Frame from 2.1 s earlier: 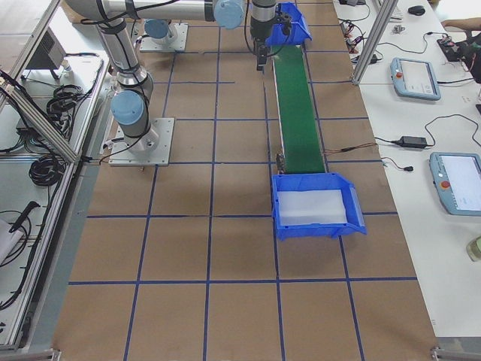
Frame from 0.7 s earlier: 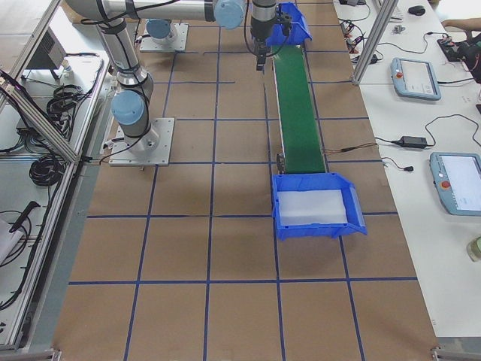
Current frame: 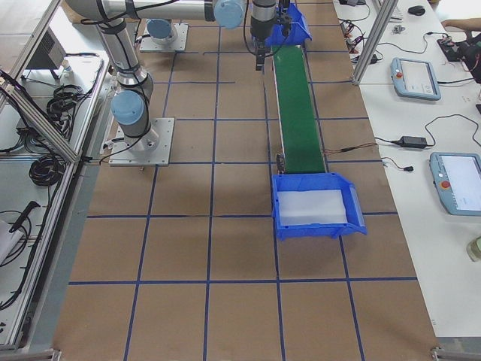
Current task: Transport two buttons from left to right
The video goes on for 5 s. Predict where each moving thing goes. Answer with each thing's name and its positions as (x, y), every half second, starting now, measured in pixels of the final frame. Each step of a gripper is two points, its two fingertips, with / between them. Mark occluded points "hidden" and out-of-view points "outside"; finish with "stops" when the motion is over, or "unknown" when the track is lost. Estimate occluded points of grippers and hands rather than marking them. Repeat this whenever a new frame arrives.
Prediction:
robot's left gripper: (280, 5)/(283, 13) (272, 13)/(275, 19) (267, 15)/(269, 22) (266, 18)/(268, 25) (265, 23)/(267, 30) (267, 26)/(267, 31) (269, 20)/(270, 24) outside/(276, 1) (286, 3)/(288, 7) (288, 29)/(290, 34) (284, 39)/(287, 44)

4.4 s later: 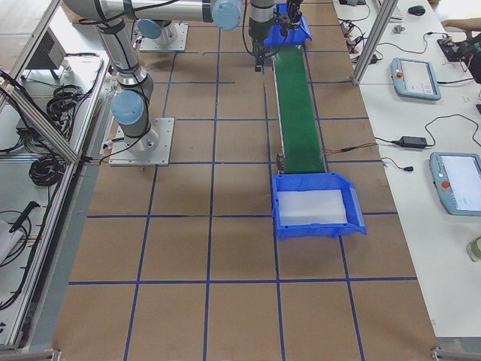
yellow-capped push button: hidden hidden (280, 51) (281, 53) (281, 55) (281, 57) (281, 58) (282, 60) (282, 61) stops
robot's left gripper: (288, 26)/(291, 31) (284, 38)/(287, 43) (284, 39)/(288, 45) (288, 27)/(294, 35) (291, 1)/(295, 9) (291, 4)/(294, 12) (289, 13)/(291, 21) (287, 20)/(289, 27) (287, 22)/(289, 29) (288, 23)/(289, 28) (290, 15)/(291, 18)
robot's right gripper: (255, 56)/(258, 71) (255, 56)/(257, 71) (255, 57)/(258, 71) (255, 57)/(258, 72) (256, 59)/(259, 73) (263, 60)/(266, 75) (266, 60)/(269, 75) (268, 61)/(271, 75) (269, 62)/(272, 77) (271, 60)/(276, 75) (281, 58)/(282, 73)

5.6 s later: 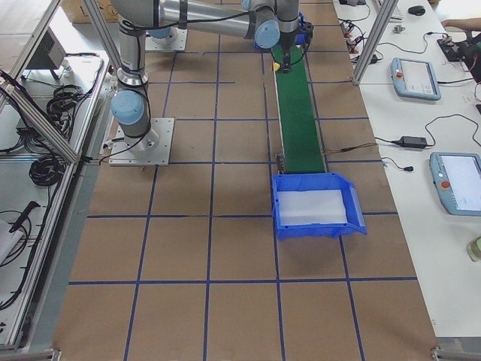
yellow-capped push button: (283, 67) (283, 69) (284, 70) (284, 72) (284, 73) (285, 75) (289, 80) (295, 86) (300, 99) (300, 128) (302, 153)
robot's left gripper: (291, 1)/(293, 4) (293, 7)/(295, 10) (294, 19)/(296, 22) (293, 31)/(295, 35) (292, 39)/(294, 42) (291, 31)/(297, 40) (293, 13)/(299, 23) outside outside outside outside
robot's right gripper: (285, 57)/(285, 72) (288, 55)/(289, 68) (292, 56)/(293, 68) (294, 60)/(296, 72) (294, 64)/(295, 75) (290, 70)/(292, 81) (289, 74)/(290, 82) (294, 78)/(295, 84) (307, 94)/(309, 101) (308, 123)/(310, 131) (303, 160)/(305, 169)

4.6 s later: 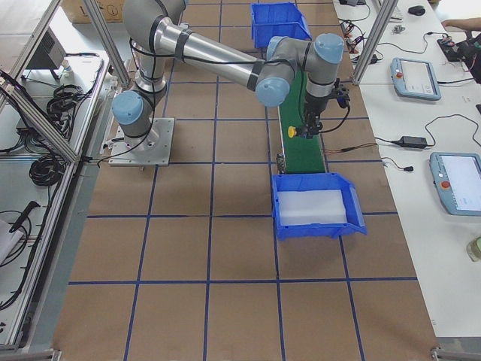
yellow-capped push button: (300, 132) (302, 157) (304, 182) (303, 195) (301, 203) (299, 208) (299, 208) (298, 208) (298, 208) (299, 209) (300, 211)
red-capped push button: hidden hidden (292, 60) (292, 62) (292, 64) (293, 65) (293, 67) (293, 69) (294, 71) stops
robot's right gripper: (307, 128)/(310, 136) (303, 164)/(306, 173) (311, 183)/(314, 192) (311, 192)/(314, 201) (306, 200)/(308, 209) (306, 203)/(308, 213) stops

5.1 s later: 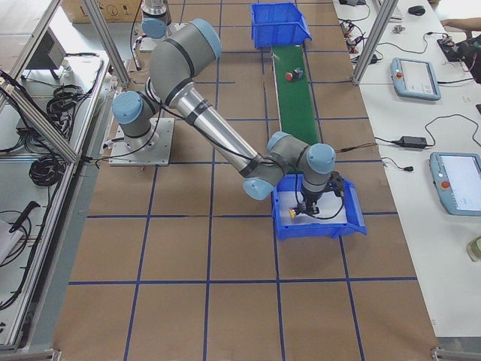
red-capped push button: (294, 75) (294, 77) (295, 78) (295, 81) (295, 83) (296, 85) (296, 87) (297, 89) (297, 91) (297, 92) (301, 99)
robot's right gripper: (307, 202)/(309, 213) (311, 196)/(315, 207) (314, 181)/(319, 195) (321, 134)/(330, 150) (319, 98)/(328, 111) (313, 84)/(321, 96) (309, 77)/(314, 91) (304, 77)/(309, 90) (298, 81)/(304, 95) (298, 85)/(303, 96) (303, 94)/(306, 99)

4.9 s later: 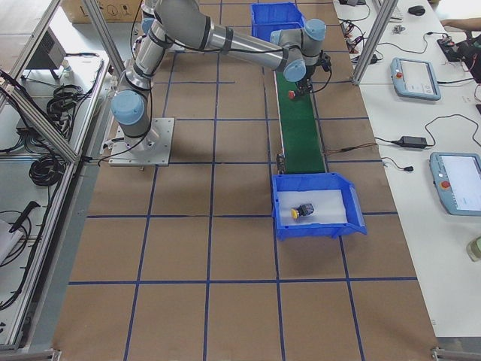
red-capped push button: (298, 93) (309, 113) (320, 133) (329, 152) (328, 171) (327, 189) (326, 203) stops
robot's right gripper: (301, 91)/(303, 96) (316, 107)/(319, 112) (333, 130)/(337, 136) (328, 165)/(333, 172) (327, 184)/(331, 191) (330, 194)/(333, 201) (329, 200)/(332, 207) (329, 201)/(333, 208) (330, 200)/(334, 208) (331, 198)/(336, 208) (337, 188)/(343, 200)

